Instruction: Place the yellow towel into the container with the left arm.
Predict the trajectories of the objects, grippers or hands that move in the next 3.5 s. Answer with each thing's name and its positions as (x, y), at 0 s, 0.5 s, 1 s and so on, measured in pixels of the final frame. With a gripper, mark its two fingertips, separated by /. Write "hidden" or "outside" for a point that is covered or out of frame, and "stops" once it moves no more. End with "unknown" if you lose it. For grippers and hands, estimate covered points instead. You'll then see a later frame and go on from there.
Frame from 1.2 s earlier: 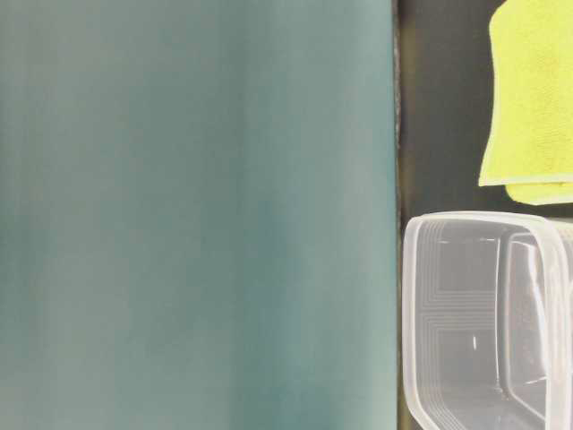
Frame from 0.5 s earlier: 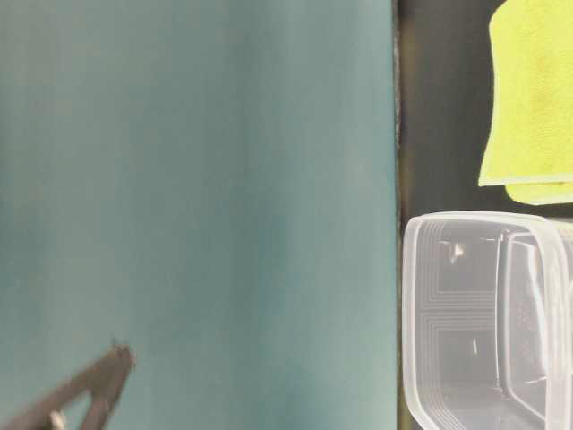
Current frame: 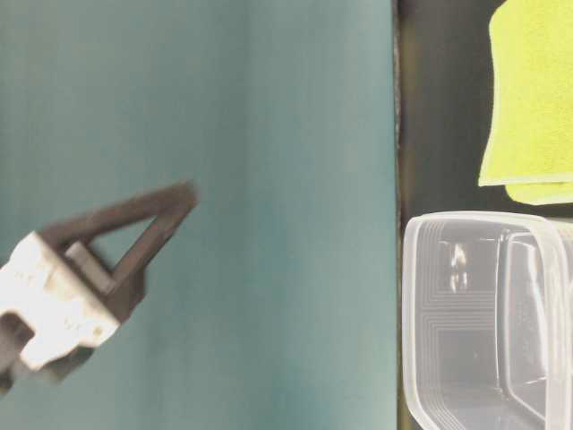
yellow towel: (543, 95) (544, 94) (546, 93) (524, 73) (325, 176) (260, 304) (346, 357) (471, 343)
black robot gripper: (189, 185)/(195, 195) (350, 131)/(353, 143) (510, 78)/(511, 90) (519, 48)/(521, 55) (291, 168)/(296, 176) (220, 307)/(227, 315) (290, 353)/(300, 366) (262, 326)/(271, 348)

